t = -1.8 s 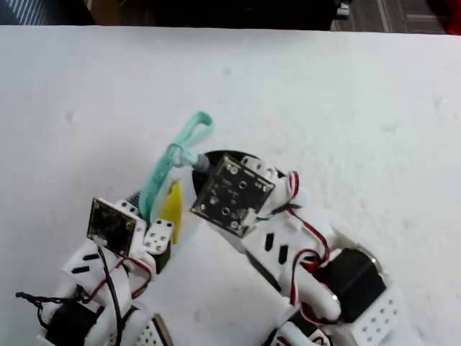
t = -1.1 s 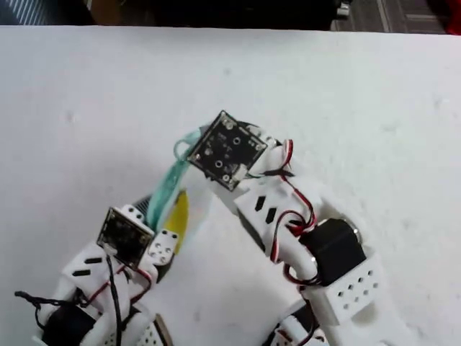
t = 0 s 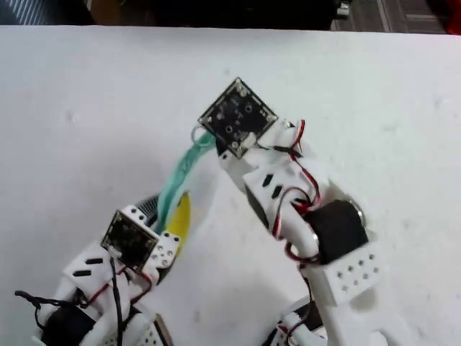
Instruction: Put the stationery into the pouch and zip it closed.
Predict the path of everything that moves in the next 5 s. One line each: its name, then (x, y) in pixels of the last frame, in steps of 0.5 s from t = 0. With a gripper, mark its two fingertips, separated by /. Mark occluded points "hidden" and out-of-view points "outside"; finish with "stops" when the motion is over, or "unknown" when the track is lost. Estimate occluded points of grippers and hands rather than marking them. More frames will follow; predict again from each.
translucent pouch with teal zipper: (190, 190) (187, 193) (182, 190) (179, 189) (190, 186) (196, 184) (198, 182) stops
left gripper: (181, 190)/(189, 191) (176, 192)/(192, 196) (164, 190)/(203, 202) (161, 192)/(172, 192) (175, 200)/(186, 201) stops
right gripper: (218, 115)/(223, 110) (211, 135)/(216, 130) (206, 140)/(211, 135) (208, 133)/(213, 128) (226, 116)/(232, 111) (247, 105)/(253, 101) (259, 100)/(265, 96) (269, 96)/(275, 92) (279, 92)/(285, 89) (279, 92)/(285, 89) (287, 99)/(303, 95)

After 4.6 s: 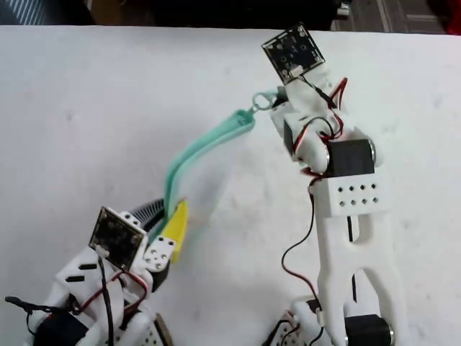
translucent pouch with teal zipper: (201, 180) (199, 179) (197, 178) (194, 177) stops
right gripper: (279, 92)/(285, 89) (290, 101)/(307, 97) (300, 110)/(330, 105) (311, 119)/(353, 112) (255, 126)/(304, 107) (233, 128)/(281, 113) (192, 129)/(237, 123) (174, 128)/(221, 123) (169, 145)/(208, 137) (158, 140)/(200, 136) (160, 148)/(195, 144)

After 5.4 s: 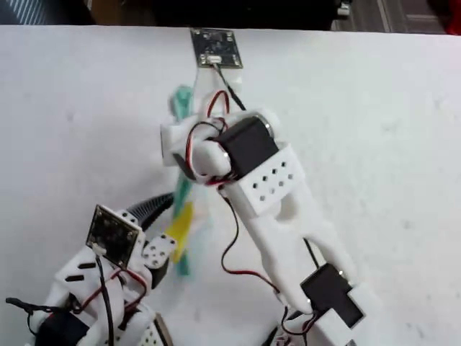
translucent pouch with teal zipper: (189, 177) (184, 143) (191, 118) (239, 132) (254, 152) (242, 168) (225, 176) (225, 188) stops
brown pen: (189, 218) hidden hidden hidden (238, 156) (223, 169) (208, 177) (202, 190) stops
green and white glue stick: hidden hidden hidden hidden (251, 131) (241, 151) (224, 160) (224, 171) stops
left gripper: (178, 193)/(192, 202) (125, 186)/(161, 185) (82, 179)/(136, 170) (83, 173)/(135, 161) (87, 170)/(137, 159) (91, 171)/(141, 159) (93, 172)/(143, 160) (94, 172)/(144, 160) (112, 162)/(135, 159) (130, 159)/(141, 160) (144, 162)/(156, 164)
right gripper: (180, 143)/(193, 141) (185, 113)/(197, 112) (201, 92)/(212, 90) (261, 102)/(271, 101) (303, 124)/(311, 123) (297, 151)/(305, 150) (282, 158)/(290, 156) (278, 172)/(290, 170) (288, 172)/(311, 171) (307, 167)/(331, 171) (299, 160)/(322, 160)

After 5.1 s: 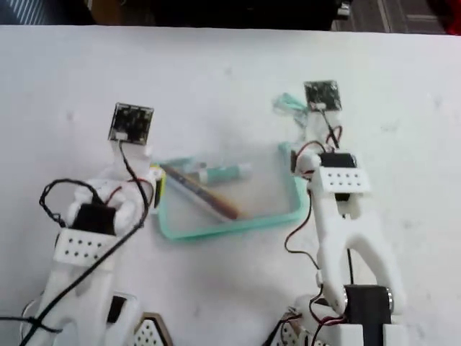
left gripper: (146, 163)/(159, 165) (148, 164)/(159, 165) (149, 164)/(158, 165) (148, 162)/(158, 164) (148, 161)/(158, 162) (142, 160)/(153, 161) (138, 159)/(148, 160) (117, 130)/(128, 129) (72, 148)/(85, 144) (19, 210)/(33, 204) (29, 254)/(43, 250)
right gripper: (296, 159)/(318, 158) (287, 148)/(306, 146) (280, 141)/(296, 138) (282, 144)/(297, 141) (283, 148)/(298, 145) (283, 147)/(300, 144) (293, 141)/(311, 139) (310, 131)/(330, 129) (339, 166)/(357, 163) (378, 231)/(388, 229) (350, 238)/(358, 235)

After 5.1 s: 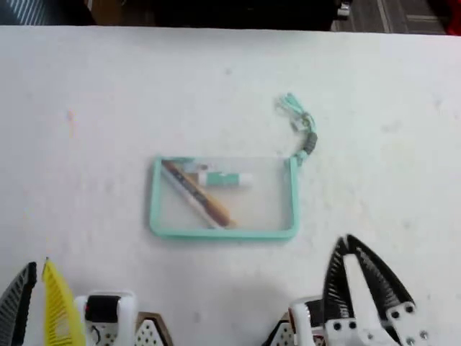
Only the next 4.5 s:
left gripper: (34, 262)/(48, 258) (53, 225)/(67, 224) (104, 179)/(107, 180) (132, 195)/(138, 196) (135, 213)/(142, 214) (136, 225)/(142, 226) stops
right gripper: (341, 236)/(349, 234) (349, 235)/(357, 234) (337, 190)/(344, 190) (315, 172)/(320, 172) (302, 192)/(307, 191) (294, 219)/(301, 218) (293, 236)/(300, 235) stops

